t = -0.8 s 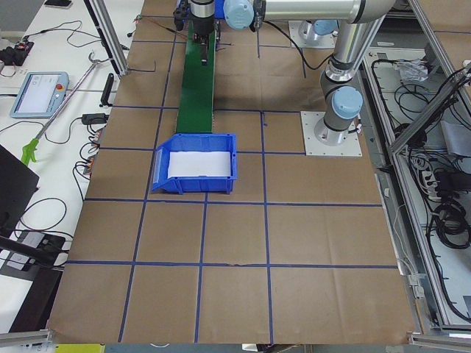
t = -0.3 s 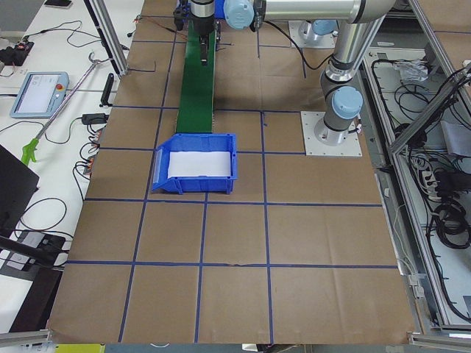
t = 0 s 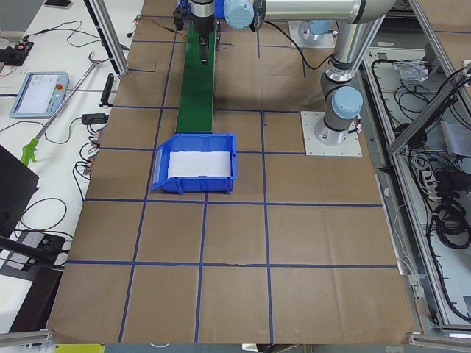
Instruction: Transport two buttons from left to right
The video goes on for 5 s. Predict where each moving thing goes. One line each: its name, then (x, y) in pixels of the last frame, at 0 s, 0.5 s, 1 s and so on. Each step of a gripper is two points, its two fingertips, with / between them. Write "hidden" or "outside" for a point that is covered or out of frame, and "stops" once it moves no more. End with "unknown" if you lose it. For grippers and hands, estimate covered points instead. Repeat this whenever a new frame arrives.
robot's right gripper: (200, 15)/(201, 11) outside outside outside outside (199, 2)/outside (196, 2)/outside (195, 0)/outside outside outside outside

